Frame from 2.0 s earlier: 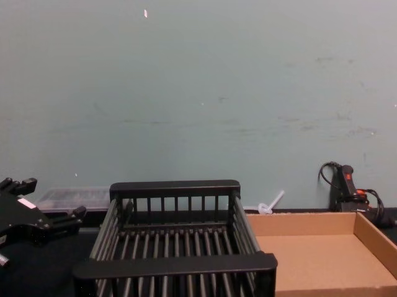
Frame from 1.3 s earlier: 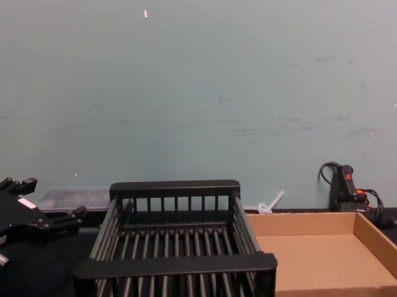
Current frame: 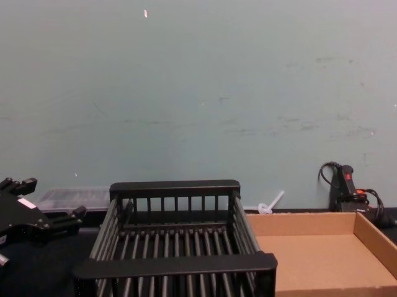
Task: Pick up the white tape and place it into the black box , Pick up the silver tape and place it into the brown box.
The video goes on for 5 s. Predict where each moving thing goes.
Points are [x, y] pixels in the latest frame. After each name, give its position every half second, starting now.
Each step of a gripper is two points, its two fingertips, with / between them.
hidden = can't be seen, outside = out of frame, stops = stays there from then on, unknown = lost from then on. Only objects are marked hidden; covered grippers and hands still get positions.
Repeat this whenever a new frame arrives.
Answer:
silver tape roll: hidden hidden [393, 295] [388, 270] [371, 244] [349, 234] [326, 224] [325, 254] [327, 252] stops
right gripper: outside outside outside [388, 232]/[394, 226] [376, 228]/[381, 222] [352, 220]/[358, 215] [329, 212]/[334, 207] [324, 210]/[339, 201] [316, 213]/[346, 198] [314, 215]/[348, 197] [317, 214]/[354, 195]

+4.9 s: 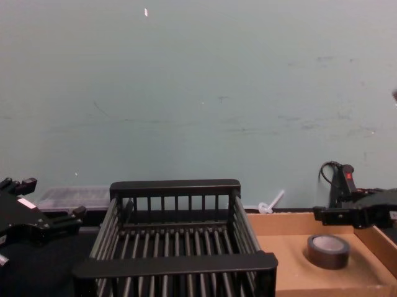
right gripper: [315, 213]/[352, 196] [326, 217]/[362, 193] [344, 252]/[378, 218] [352, 273]/[385, 268] outside outside outside outside outside outside outside

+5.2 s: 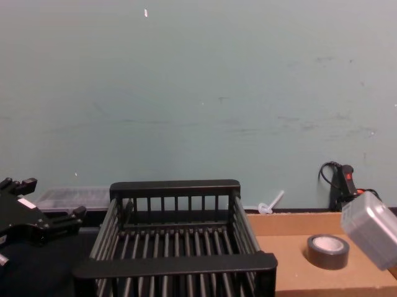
white tape roll: hidden hidden hidden hidden hidden hidden [245, 296] [242, 251] [224, 214] [207, 206] [199, 210]
right gripper: outside outside outside outside outside outside [254, 289]/[259, 279] [246, 221]/[252, 212] [231, 192]/[237, 185] [215, 188]/[221, 182] [208, 193]/[213, 187]

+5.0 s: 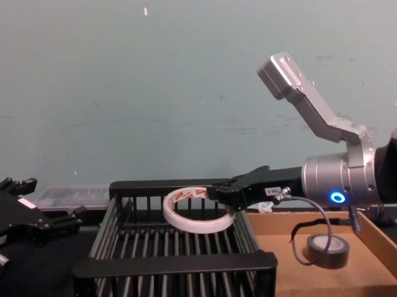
white tape roll: [199, 210] [201, 264] stops
right gripper: [208, 193]/[213, 187] [203, 195]/[216, 184] [195, 200]/[223, 180] [193, 202]/[225, 179] [208, 179]/[241, 158] [282, 165]/[323, 147] [342, 205]/[381, 184] [339, 210]/[386, 196] stops

